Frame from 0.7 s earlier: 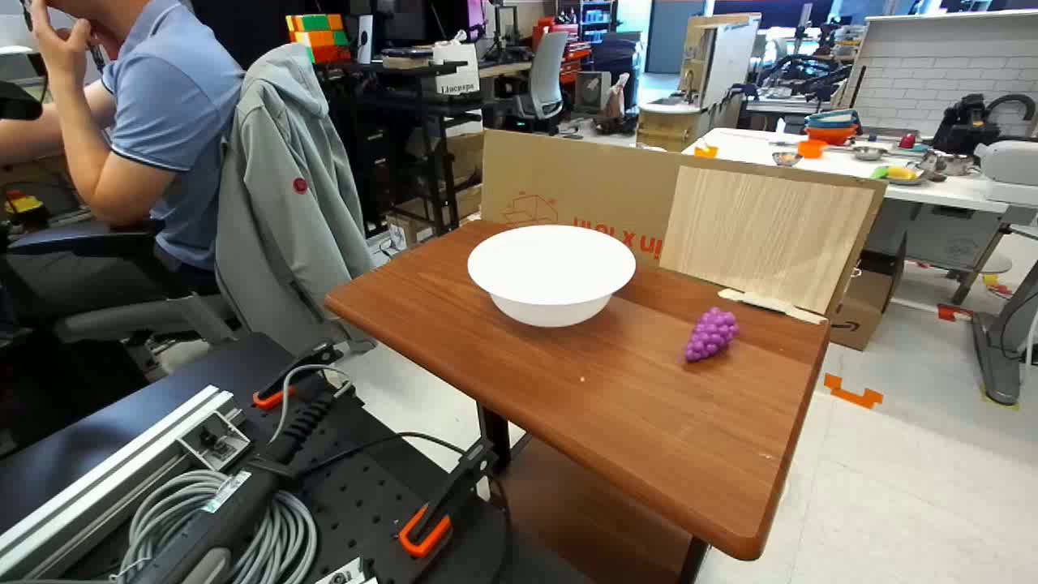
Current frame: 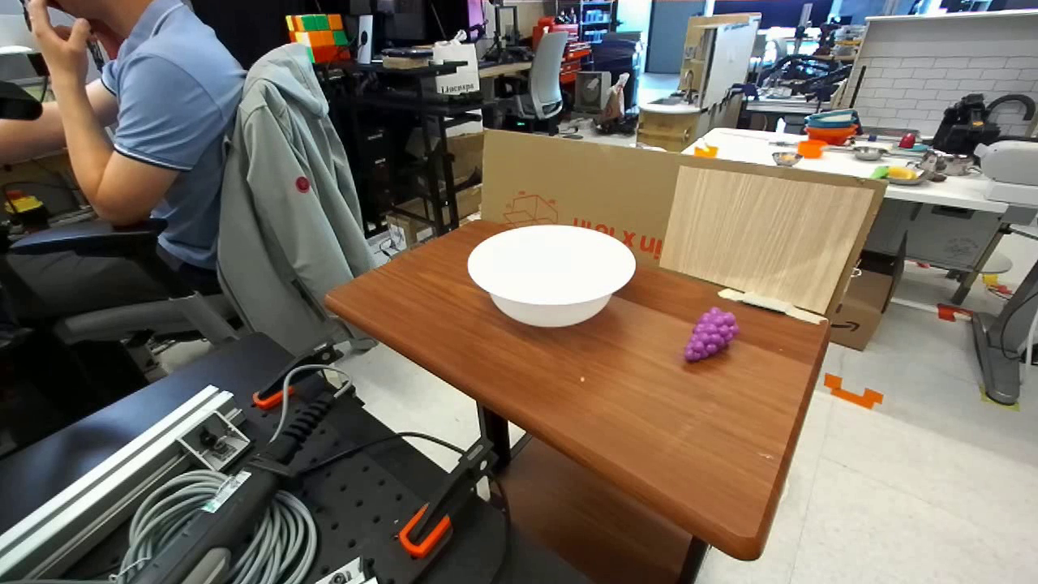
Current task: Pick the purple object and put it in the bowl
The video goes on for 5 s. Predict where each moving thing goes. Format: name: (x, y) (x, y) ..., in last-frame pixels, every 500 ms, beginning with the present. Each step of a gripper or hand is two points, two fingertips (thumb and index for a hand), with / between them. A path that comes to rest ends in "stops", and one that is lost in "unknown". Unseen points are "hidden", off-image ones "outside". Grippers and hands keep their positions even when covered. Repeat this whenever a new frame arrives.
purple toy grapes: (710, 334) (710, 334) (710, 334) (710, 334) (710, 334) (710, 334) (710, 334) (710, 334) (710, 334) (710, 334) (713, 309)
human hand: (83, 21)/(42, 0) (84, 21)/(43, 0) (85, 21)/(45, 0) (82, 20)/(42, 0) (70, 21)/(33, 0) (53, 23)/(23, 0) (42, 23)/(17, 0) (34, 21)/(13, 0) (31, 19)/(14, 0) (43, 18)/(26, 0) (49, 19)/(31, 0)
gripper: outside outside outside (764, 128)/(634, 103) (790, 168)/(669, 144) (780, 174)/(672, 148) (794, 238)/(699, 209) (775, 303)/(697, 275) (755, 324)/(684, 296) (736, 357)/(678, 330) (735, 336)/(701, 322)

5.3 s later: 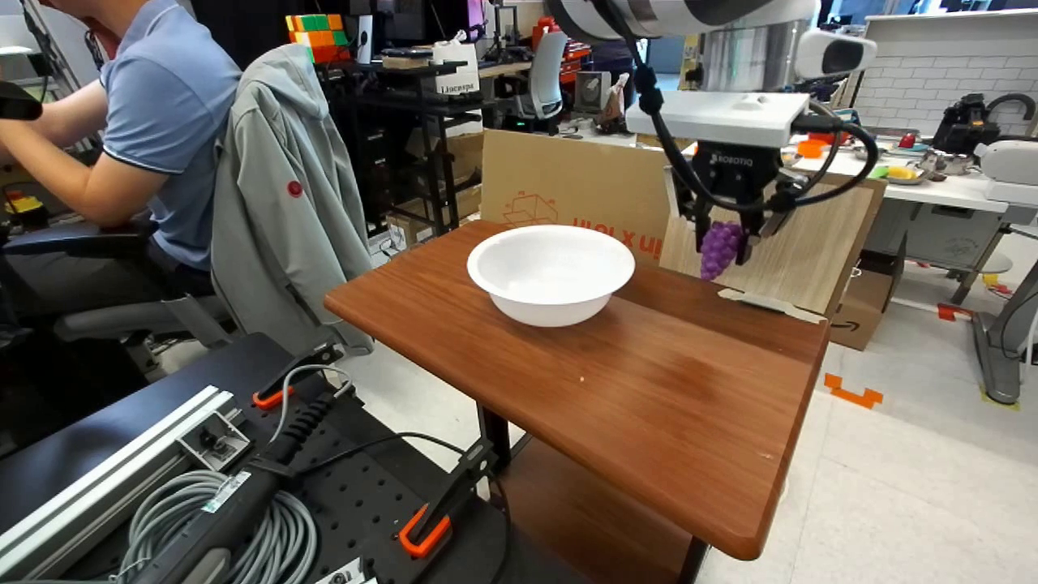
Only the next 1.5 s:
purple toy grapes: (720, 250) (592, 220) (539, 256) (520, 282)
gripper: (741, 262)/(705, 252) (611, 228)/(580, 223) (558, 255)/(526, 249) (566, 249)/(505, 239)

